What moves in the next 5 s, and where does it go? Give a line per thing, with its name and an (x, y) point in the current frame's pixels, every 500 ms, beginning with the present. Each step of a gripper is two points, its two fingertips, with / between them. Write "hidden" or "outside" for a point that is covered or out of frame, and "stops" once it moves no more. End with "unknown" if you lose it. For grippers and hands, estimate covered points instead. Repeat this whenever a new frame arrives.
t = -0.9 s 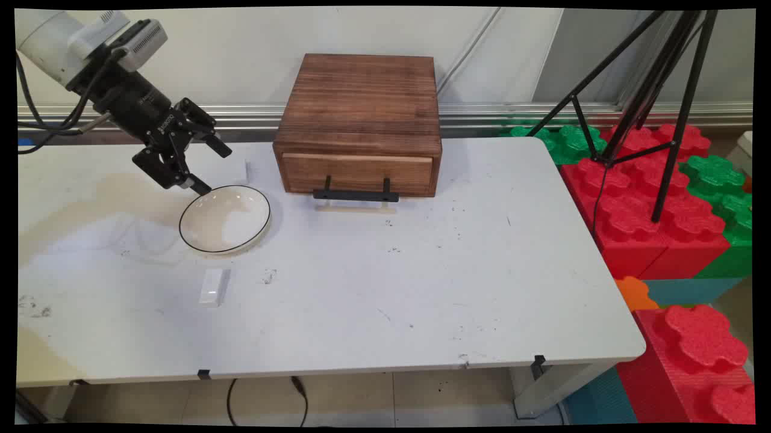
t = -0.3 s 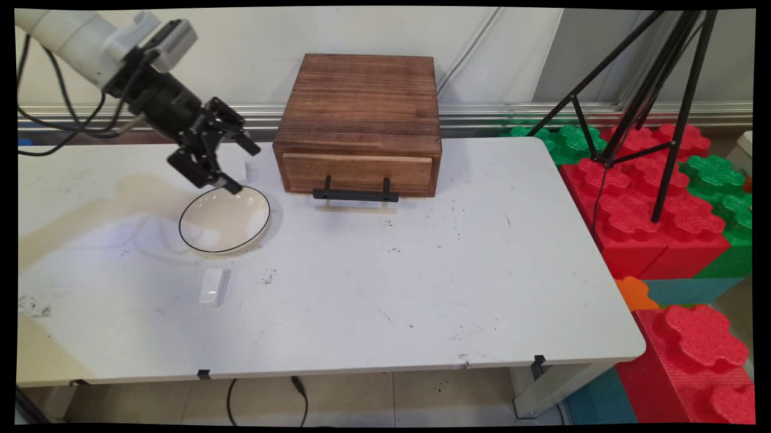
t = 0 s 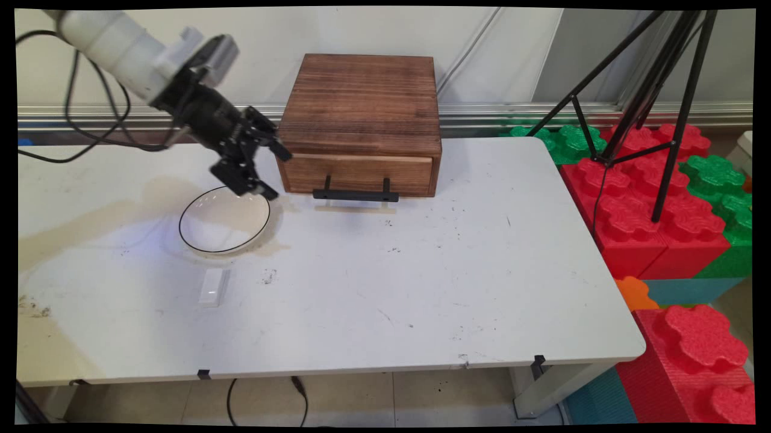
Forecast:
wooden drawer with black handle: (361, 137) (361, 137) (361, 137) (361, 137) (361, 137) (361, 137) (361, 139) (361, 146) (360, 154) (360, 163) (359, 172)
black robot gripper: (275, 197)/(290, 158) (316, 205)/(328, 165) (336, 218)/(347, 178) (345, 221)/(356, 184) (349, 224)/(360, 185) (349, 229)/(359, 191) (351, 234)/(360, 195) (354, 244)/(361, 204) (355, 256)/(362, 215) (355, 269)/(362, 227) (353, 282)/(360, 238)

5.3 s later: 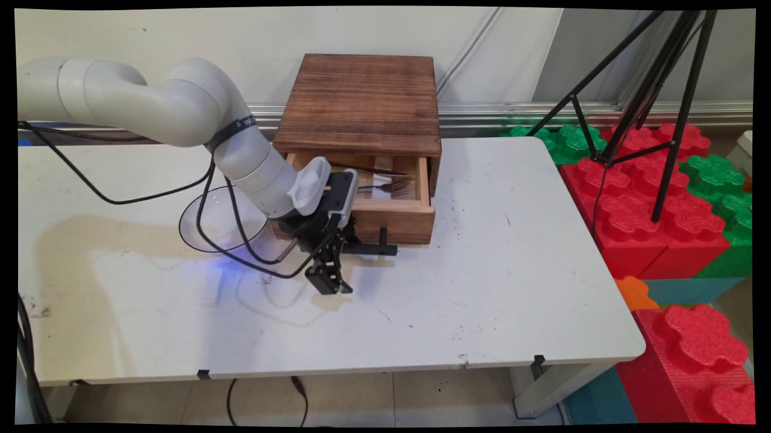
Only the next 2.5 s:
wooden drawer with black handle: (359, 178) (358, 188) (357, 198) (357, 209) (357, 217) (357, 220)
brown wooden knife: (364, 168) (363, 177) (362, 187) (360, 198) (360, 206) (359, 209)
silver fork: (366, 188) (366, 197) (366, 208) (364, 220) (364, 228) (364, 232)
black robot gripper: (352, 291)/(359, 245) (349, 305)/(359, 258) (345, 321)/(359, 272) (342, 337)/(358, 286) (340, 351)/(357, 296) (339, 357)/(357, 302)

